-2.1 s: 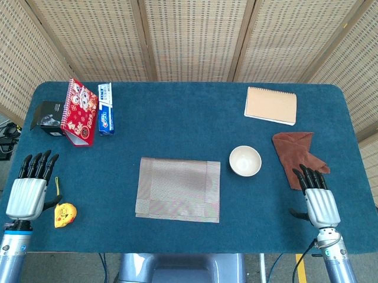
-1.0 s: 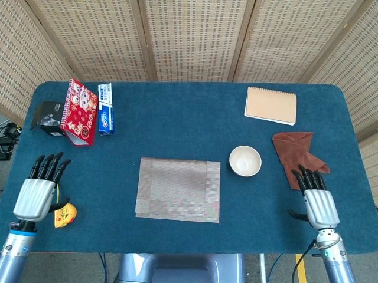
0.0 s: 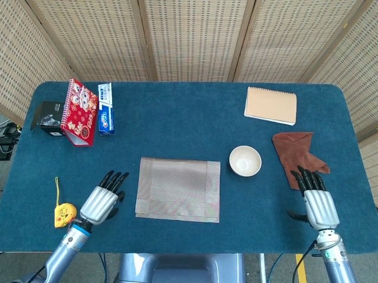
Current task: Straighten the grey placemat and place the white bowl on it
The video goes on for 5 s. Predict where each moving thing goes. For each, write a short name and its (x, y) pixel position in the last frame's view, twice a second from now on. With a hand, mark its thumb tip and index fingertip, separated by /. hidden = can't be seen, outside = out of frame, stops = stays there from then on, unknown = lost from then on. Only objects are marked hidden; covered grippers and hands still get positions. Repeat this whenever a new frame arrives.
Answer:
grey woven placemat: (178, 190) (178, 190) (178, 190) (178, 190) (178, 190) (178, 190) (178, 189) (178, 185) (177, 178) (180, 164) (180, 165)
left robot hand: (118, 209)/(121, 202) (132, 210)/(136, 204) (132, 212)/(136, 206) (136, 212)/(140, 206) (138, 212)/(140, 207) (137, 210)/(139, 206) (135, 190)/(137, 186) (139, 144)/(141, 139) (145, 121)/(147, 116) (149, 115)/(152, 106) (133, 130)/(140, 93)
right robot hand: (287, 211)/(291, 171) (288, 210)/(292, 170) (288, 211)/(292, 170) (288, 211)/(293, 170) (288, 211)/(293, 170) (288, 212)/(292, 170) (290, 211)/(295, 169) (295, 206)/(302, 165) (298, 202)/(308, 162) (299, 202)/(308, 161) (294, 206)/(301, 165)

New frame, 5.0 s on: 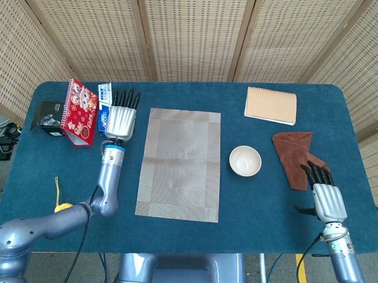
left robot hand: (133, 130)/(140, 93) (97, 161)/(96, 121) (57, 198)/(47, 155) (48, 198)/(37, 156) (50, 198)/(40, 156) (51, 197)/(41, 155) (51, 196)/(40, 154) stops
right robot hand: (294, 206)/(301, 165) (291, 209)/(295, 168) (288, 210)/(290, 170) (250, 223)/(243, 188) (222, 227)/(212, 197) (212, 226)/(201, 197) (207, 222)/(199, 194) (203, 215)/(197, 191) (205, 210)/(202, 198) (208, 210)/(206, 199) (219, 208)/(218, 198)

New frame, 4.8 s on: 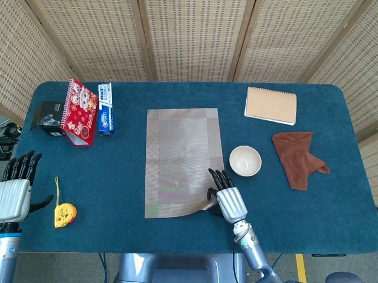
grey woven placemat: (184, 162) (191, 165) (197, 169) (207, 173) (220, 179) (226, 179) (228, 179) stops
white bowl: (245, 161) (248, 160) (252, 157) (258, 155) (265, 155) (267, 153) (268, 152) (268, 153) (269, 152) stops
left robot hand: (53, 195)/(41, 154) (55, 196)/(44, 154) (56, 196)/(45, 155) (57, 197)/(47, 155) (59, 198)/(51, 157) (59, 198)/(51, 157) (60, 198)/(52, 157) (60, 198)/(53, 157) (64, 197)/(58, 156) (91, 175)/(96, 137) (133, 165)/(145, 136)
right robot hand: (210, 209)/(209, 199) (231, 205)/(230, 197) (244, 203)/(244, 194) (260, 201)/(261, 192) (280, 202)/(280, 193) (287, 200)/(288, 190) (292, 198)/(292, 186) (292, 198)/(292, 175) (288, 199)/(298, 160) (294, 199)/(305, 159) (301, 198)/(314, 157)

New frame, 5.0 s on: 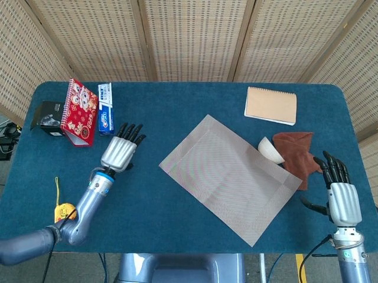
grey woven placemat: (229, 178) (229, 178) (229, 178) (229, 178) (229, 178) (228, 179) (220, 183) (207, 188) (202, 196) (200, 201) (198, 202)
left robot hand: (133, 165)/(145, 136) (151, 170)/(165, 143) (158, 169)/(171, 143) (165, 169)/(178, 146) (168, 167)/(178, 151) (167, 167)/(174, 154) (159, 176)/(165, 165) (145, 193)/(151, 183) (144, 214)/(151, 205) (145, 227)/(155, 216) (135, 232)/(157, 207)
right robot hand: (301, 198)/(314, 157) (305, 195)/(321, 155) (308, 193)/(325, 153) (308, 192)/(327, 152) (307, 193)/(326, 153) (305, 195)/(322, 155) (301, 198)/(316, 158) (297, 202)/(310, 161) (293, 205)/(304, 165) stops

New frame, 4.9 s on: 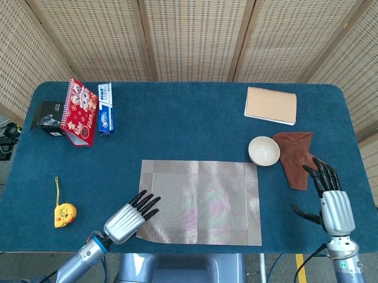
white bowl: (264, 151) (264, 151) (264, 151) (264, 151) (264, 151) (264, 151) (264, 150) (265, 151) (256, 157) (225, 180) (209, 193)
left robot hand: (137, 233)/(159, 210) (129, 226)/(149, 193) (109, 207)/(117, 169) (100, 198)/(103, 158) (101, 198)/(103, 158) (101, 198)/(104, 158) (102, 198)/(105, 158) (103, 198)/(106, 160) (103, 200)/(108, 162) (101, 202)/(107, 165) (101, 203)/(107, 166)
right robot hand: (292, 205)/(302, 166) (291, 206)/(300, 166) (286, 192)/(290, 159) (278, 180)/(279, 153) (272, 174)/(272, 151) (267, 172)/(267, 153) (264, 169)/(264, 158) (264, 169)/(263, 164) (253, 174)/(255, 170) (225, 198)/(227, 194) (213, 211)/(211, 202)

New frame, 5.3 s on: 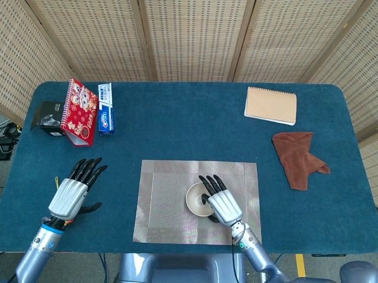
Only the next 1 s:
left robot hand: (102, 203)/(107, 166) (101, 202)/(106, 165) (94, 198)/(98, 160)
right robot hand: (209, 216)/(204, 204) (224, 202)/(216, 178) (266, 190)/(263, 158)

